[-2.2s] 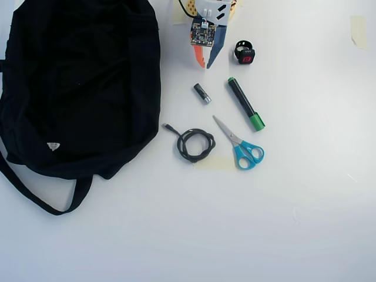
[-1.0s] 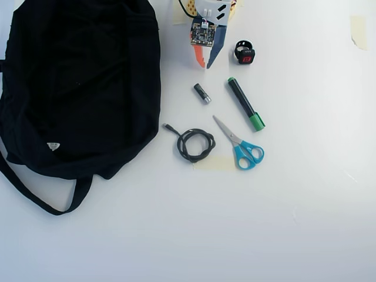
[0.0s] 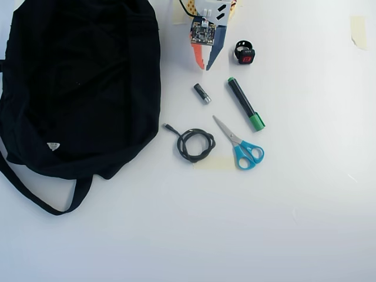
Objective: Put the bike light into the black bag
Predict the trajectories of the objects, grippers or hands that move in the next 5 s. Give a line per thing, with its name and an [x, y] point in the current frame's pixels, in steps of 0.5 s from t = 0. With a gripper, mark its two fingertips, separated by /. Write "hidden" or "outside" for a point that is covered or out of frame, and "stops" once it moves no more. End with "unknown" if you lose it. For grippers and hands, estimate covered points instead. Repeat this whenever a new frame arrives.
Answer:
orange and blue gripper: [203, 69]/[207, 70] [215, 98]/[220, 99] [226, 148]/[233, 149] [220, 180]/[227, 182] [215, 171]/[222, 173] [220, 143]/[227, 144] [233, 89]/[239, 89] [243, 54]/[249, 53] [258, 43]/[262, 41] [263, 38]/[266, 35] [256, 42]/[259, 38]

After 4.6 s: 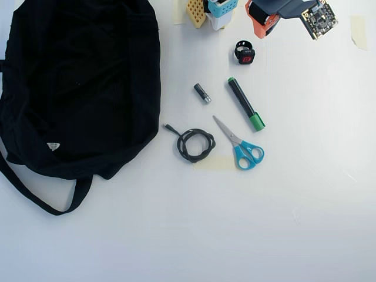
black bike light with red lens: [245, 52] [245, 52] [245, 52] [245, 52] [245, 52] [245, 52] [245, 52] [245, 52] [245, 47] hidden [276, 45]
orange and blue gripper: [261, 38]/[264, 35] [254, 43]/[257, 38] [240, 55]/[244, 41] [242, 55]/[246, 41] [245, 54]/[248, 41] [244, 58]/[248, 41] [240, 63]/[247, 41] [237, 69]/[245, 41] [239, 61]/[245, 42] [244, 57]/[249, 41] [260, 57]/[268, 40]

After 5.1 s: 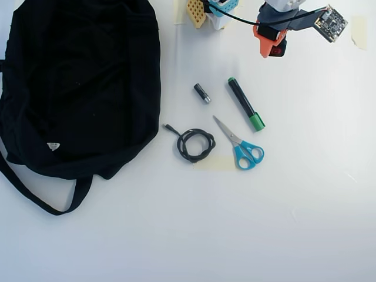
black bike light with red lens: [276, 45] [219, 51] [161, 56] [120, 61] [106, 63] [91, 65] [82, 66] stops
orange and blue gripper: [264, 58]/[273, 40] [208, 56]/[218, 48] [152, 55]/[164, 57] [131, 56]/[142, 63] [162, 62]/[171, 67] [193, 67]/[200, 71] [212, 70]/[217, 72] [212, 68]/[216, 70] stops

